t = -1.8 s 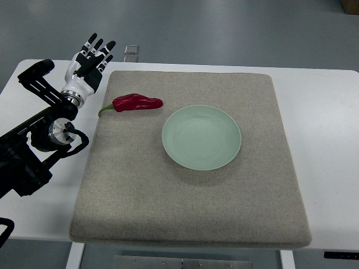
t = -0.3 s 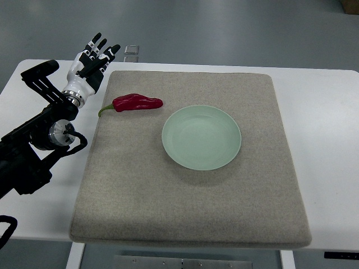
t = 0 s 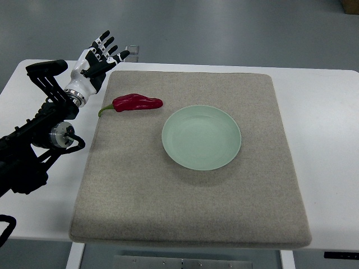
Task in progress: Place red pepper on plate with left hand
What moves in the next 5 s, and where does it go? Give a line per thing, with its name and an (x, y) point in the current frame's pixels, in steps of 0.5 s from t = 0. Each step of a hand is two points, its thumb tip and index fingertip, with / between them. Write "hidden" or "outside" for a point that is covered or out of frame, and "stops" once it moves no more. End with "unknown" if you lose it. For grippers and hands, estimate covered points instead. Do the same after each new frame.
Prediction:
five-fingered robot hand: (128, 53)/(108, 32) (142, 67)/(125, 34) (147, 88)/(140, 44) (143, 98)/(144, 56) (139, 107)/(147, 69) (137, 106)/(149, 77) (138, 105)/(149, 82) (139, 109)/(150, 88) (138, 109)/(149, 90) (138, 108)/(149, 91) (138, 108)/(148, 93)

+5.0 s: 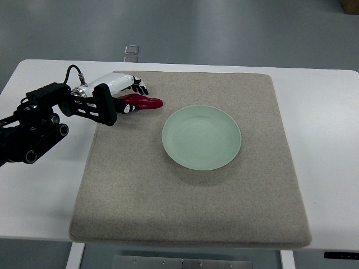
red pepper: (135, 103) (135, 103) (134, 103) (137, 96) (166, 85) (181, 105) (197, 126) (199, 129) stops
five-fingered robot hand: (138, 108)/(148, 94) (136, 109)/(145, 95) (138, 108)/(144, 97) (141, 100)/(147, 90) (169, 90)/(176, 79) (184, 111)/(193, 100) (199, 131)/(209, 122) (200, 130)/(208, 118) (189, 99)/(190, 70) (179, 68)/(171, 21) (140, 39)/(121, 8)

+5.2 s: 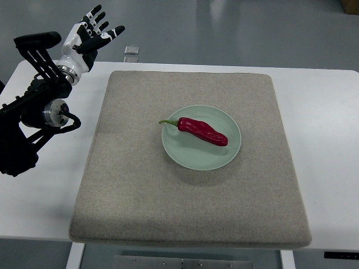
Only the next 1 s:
five-fingered robot hand: (123, 28)/(100, 6) (114, 31)/(91, 15) (105, 35)/(83, 23)

